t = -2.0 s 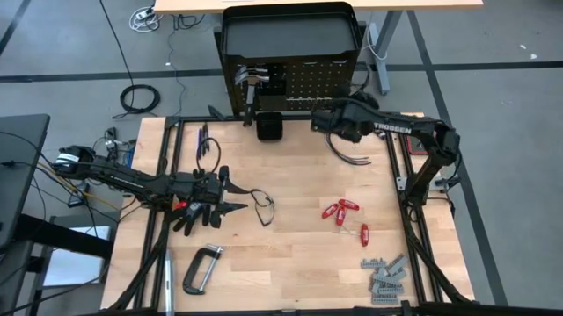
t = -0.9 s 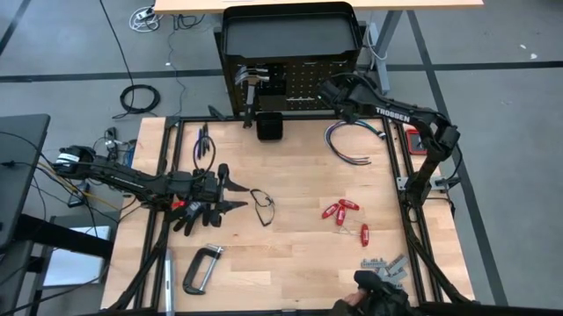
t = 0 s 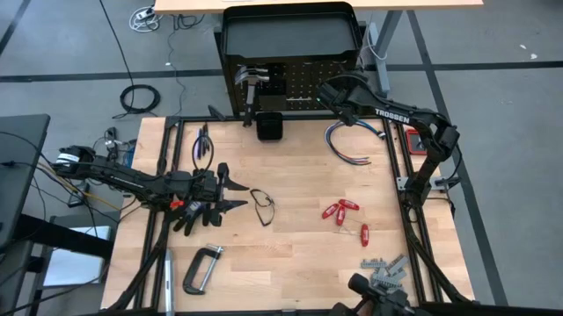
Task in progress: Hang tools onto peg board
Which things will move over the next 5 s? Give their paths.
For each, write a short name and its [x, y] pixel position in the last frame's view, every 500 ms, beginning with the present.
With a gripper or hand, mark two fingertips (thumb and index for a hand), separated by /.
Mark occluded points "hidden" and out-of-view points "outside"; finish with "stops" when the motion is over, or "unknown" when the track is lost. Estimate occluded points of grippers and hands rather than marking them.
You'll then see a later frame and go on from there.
clear safety glasses with black frame: [332, 69] [331, 71] [333, 72] [336, 73] stops
robot's left gripper: [249, 190]/[247, 202] [249, 190]/[247, 202] [249, 189]/[247, 201] [249, 189]/[247, 201] [249, 189]/[247, 201] [249, 189]/[247, 201] [249, 189]/[247, 201] [249, 183]/[250, 195] [250, 166]/[253, 178] [256, 158]/[260, 169] [257, 159]/[261, 170]
robot's right gripper: [364, 80]/[365, 80] [358, 86]/[363, 87] [348, 92]/[361, 95] [336, 98]/[356, 100] [326, 91]/[346, 92] [318, 93]/[336, 92] [316, 115]/[317, 114] [305, 93]/[305, 93] [315, 87]/[315, 87] [318, 67]/[318, 67] [323, 65]/[324, 65]

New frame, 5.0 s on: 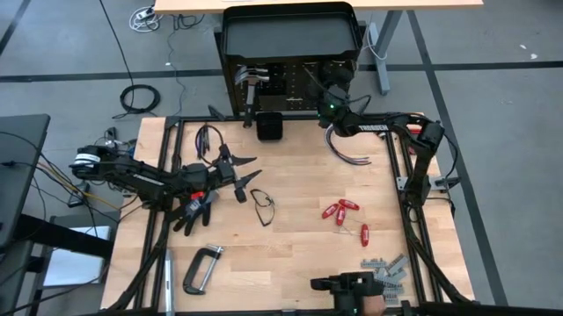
robot's right gripper: [323, 65]/[324, 65] [332, 68]/[332, 68] [331, 74]/[331, 74] [314, 79]/[314, 79] [299, 97]/[300, 97] [323, 70]/[323, 70] [312, 68]/[312, 67] [322, 64]/[322, 63] [332, 65]/[333, 65] [339, 66]/[339, 66] [326, 80]/[327, 80]

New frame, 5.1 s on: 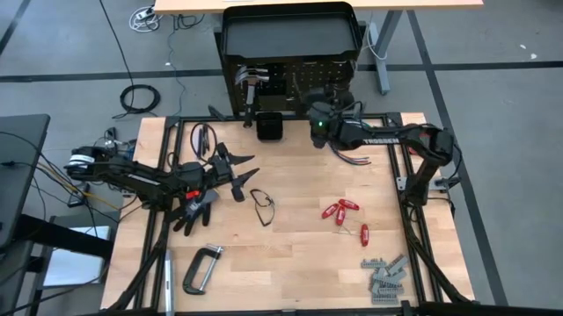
operator's hand: outside outside outside outside outside outside [362, 313]/[369, 304] outside outside outside [347, 307]/[368, 292]
robot's right gripper: [322, 84]/[325, 84] [335, 114]/[348, 113] [322, 83]/[342, 88] [320, 79]/[340, 83] [311, 80]/[330, 80] [309, 82]/[313, 81] [319, 75]/[319, 75] [344, 76]/[344, 76] [317, 82]/[317, 82] [323, 73]/[323, 73] [325, 67]/[325, 67]

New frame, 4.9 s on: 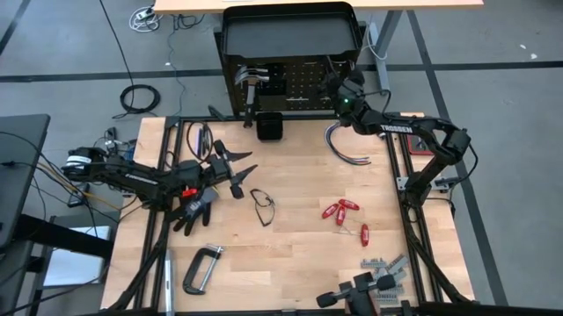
clear safety glasses with black frame: [339, 75] [339, 75] [339, 75] [339, 75] [339, 75] [339, 75] [339, 75] [335, 74] [330, 72] stops
operator's hand: [347, 307]/[369, 293] [346, 305]/[366, 290] [369, 306]/[378, 291] [373, 308]/[379, 294] [372, 312]/[378, 301] outside outside outside [340, 312]/[354, 306] [339, 312]/[354, 307] [338, 312]/[350, 303]
robot's left gripper: [252, 153]/[257, 165] [249, 143]/[255, 153] [247, 137]/[253, 147] [246, 135]/[252, 145] stops
robot's right gripper: [326, 69]/[326, 69] [322, 70]/[322, 69] [335, 67]/[336, 67] [341, 68]/[342, 68] [340, 71]/[340, 71] [338, 80]/[340, 80] [333, 99]/[349, 100] [332, 72]/[353, 75] [328, 69]/[347, 73] [326, 67]/[342, 74] [330, 63]/[343, 73]

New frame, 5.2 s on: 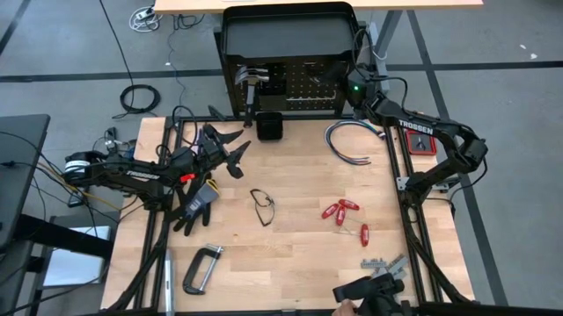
operator's hand: [337, 312]/[347, 301] [338, 310]/[348, 299] [339, 310]/[350, 301] [336, 310]/[350, 306] [326, 309]/[339, 303] [322, 308]/[330, 297] [323, 309]/[331, 297] [328, 310]/[331, 297] [337, 311]/[347, 303] outside outside
robot's left gripper: [244, 131]/[250, 141] [244, 131]/[250, 141] [244, 131]/[250, 141] [244, 131]/[250, 141] [244, 131]/[250, 141] [244, 131]/[250, 141] [244, 131]/[250, 141] [244, 131]/[250, 141] [245, 132]/[251, 142] [250, 143]/[255, 154] [245, 152]/[248, 163]
robot's right gripper: [332, 61]/[344, 73] [334, 61]/[346, 71] [333, 64]/[342, 70] [325, 71]/[341, 79] [317, 67]/[330, 76] [324, 65]/[337, 76] [327, 69]/[335, 75] [324, 75]/[336, 82] [325, 83]/[344, 88] [339, 97]/[360, 97] [305, 144]/[322, 130]

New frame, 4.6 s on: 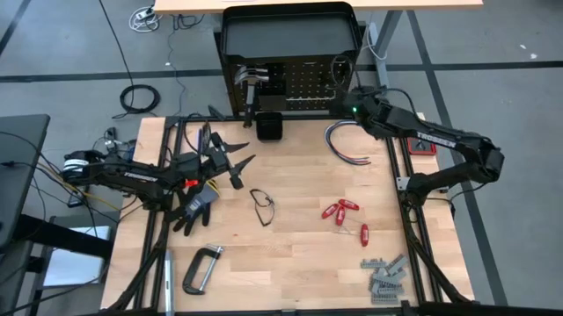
clear safety glasses with black frame: [263, 206] [263, 206] [263, 206] [261, 205] [273, 212] [277, 213] [279, 206] [280, 197] [282, 188] [284, 178] [286, 173]
robot's left gripper: [250, 145]/[255, 156] [242, 153]/[246, 164] [253, 183]/[256, 193] [254, 193]/[258, 202] [269, 200]/[272, 209] [271, 205]/[273, 215] [277, 225]/[278, 236] [284, 228]/[286, 237] [284, 213]/[284, 214] [284, 195]/[284, 195] [284, 192]/[284, 194]
robot's right gripper: [338, 101]/[359, 100] [297, 157]/[312, 141] [283, 198]/[293, 179] [273, 194]/[283, 176] [280, 209]/[287, 188] [287, 232]/[286, 210] [294, 223]/[295, 201] [295, 225]/[297, 203] [303, 202]/[312, 180] [290, 173]/[302, 161] [290, 163]/[294, 160]

